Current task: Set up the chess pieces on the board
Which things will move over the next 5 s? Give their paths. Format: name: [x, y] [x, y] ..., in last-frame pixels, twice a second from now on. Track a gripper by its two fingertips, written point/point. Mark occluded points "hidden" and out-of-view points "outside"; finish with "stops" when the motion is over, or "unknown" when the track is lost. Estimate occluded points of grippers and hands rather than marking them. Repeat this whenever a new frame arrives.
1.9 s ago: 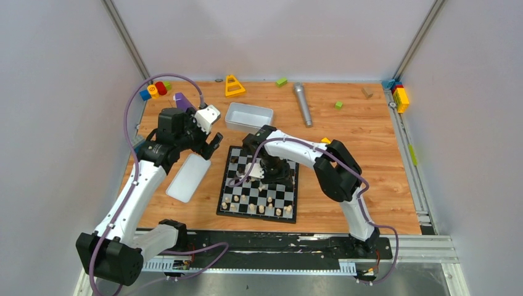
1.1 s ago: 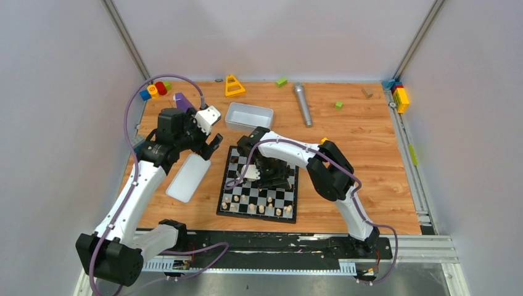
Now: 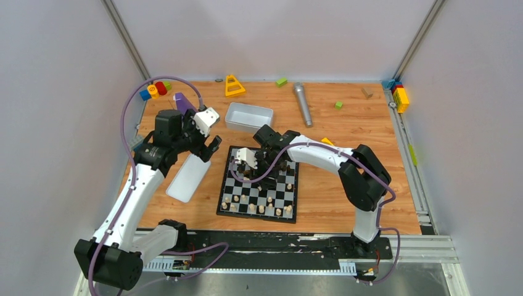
light wooden pawn: [261, 188] [261, 188] [261, 188] hidden hidden hidden hidden hidden [281, 185] stops
robot's left gripper: [201, 129]/[218, 147] [201, 129]/[218, 147] [200, 129]/[217, 147] [200, 130]/[217, 147] [200, 130]/[216, 147] [198, 129]/[215, 146] [197, 130]/[214, 147] [198, 130]/[214, 148] [201, 132]/[217, 149] [206, 139]/[220, 157] [206, 140]/[221, 158]
robot's right gripper: [263, 189]/[263, 177] [262, 192]/[261, 180] [261, 190]/[261, 186] [274, 189]/[273, 188] [284, 187]/[284, 186] [286, 184]/[285, 182] [286, 185]/[284, 180] [281, 184]/[279, 174] [288, 186]/[292, 173] [286, 187]/[290, 176] [290, 199]/[292, 191]

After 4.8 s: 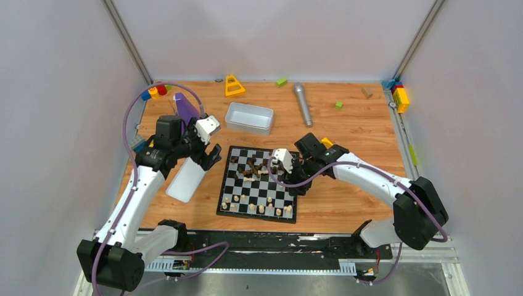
robot's left gripper: [206, 140]/[221, 157] [206, 141]/[221, 158] [206, 141]/[221, 158] [206, 142]/[221, 159] [206, 142]/[220, 159] [211, 145]/[224, 162] [236, 144]/[242, 161] [263, 156]/[263, 173] [268, 157]/[267, 168] [268, 165]/[268, 165] [256, 170]/[256, 170]
robot's right gripper: [289, 194]/[292, 186] [288, 204]/[289, 196] [288, 207]/[288, 200] [289, 208]/[289, 202] [287, 207]/[287, 204] [285, 201]/[285, 197] [271, 173]/[272, 170] [267, 166]/[268, 163] [267, 166]/[268, 164] [268, 165]/[269, 163] [283, 159]/[286, 151]

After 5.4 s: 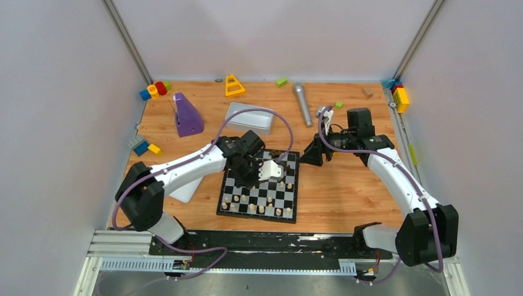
robot's left gripper: [251, 188]/[251, 188] [255, 197]/[255, 197] [254, 199]/[254, 199] [254, 196]/[253, 202] [253, 186]/[253, 200] [233, 156]/[239, 174] [208, 136]/[222, 154] stops
robot's right gripper: [299, 159]/[303, 151] [303, 159]/[307, 152] [303, 160]/[307, 152] [303, 160]/[307, 152] [305, 163]/[311, 156] [288, 187]/[291, 178] [271, 206]/[272, 198] [269, 207]/[269, 201] [269, 208]/[269, 204] [271, 207]/[271, 205] [275, 202]/[275, 199]

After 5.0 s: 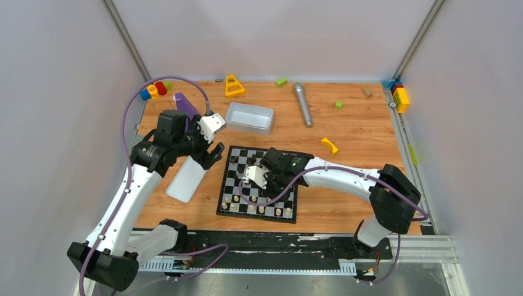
robot's right gripper: [275, 201]/[275, 199] [278, 203]/[279, 200] [278, 204]/[278, 202] [278, 207]/[279, 200] [272, 201]/[273, 190] [270, 202]/[272, 194] [270, 200]/[270, 198] [270, 201]/[270, 198] [271, 202]/[271, 199] [272, 206]/[273, 199] [276, 188]/[279, 178]

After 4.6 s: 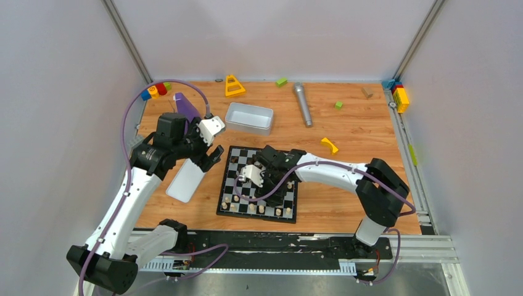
robot's left gripper: [206, 140]/[220, 159] [206, 140]/[220, 159] [206, 140]/[220, 159] [206, 140]/[220, 159] [204, 138]/[219, 156] [192, 130]/[211, 145] [191, 129]/[210, 144] [192, 130]/[211, 146] [193, 132]/[212, 148] [197, 134]/[215, 150] [199, 134]/[217, 151]
robot's right gripper: [272, 206]/[273, 195] [278, 186]/[281, 176] [280, 188]/[283, 179] [280, 186]/[282, 184] [275, 187]/[276, 185] [264, 197]/[265, 195] [263, 201]/[263, 199] [262, 203]/[263, 198] [262, 196]/[265, 185] [285, 184]/[290, 174] [288, 188]/[291, 180]

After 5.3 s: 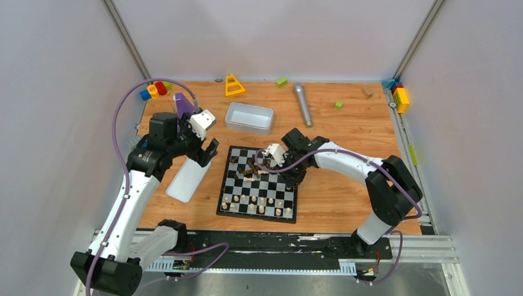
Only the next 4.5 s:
robot's right gripper: [288, 186]/[289, 185] [288, 198]/[289, 197] [287, 201]/[287, 200] [287, 202]/[287, 201] [287, 203]/[287, 201] [287, 203]/[288, 201] [279, 195]/[282, 183] [264, 183]/[267, 172] [262, 178]/[264, 167] [263, 178]/[264, 169]

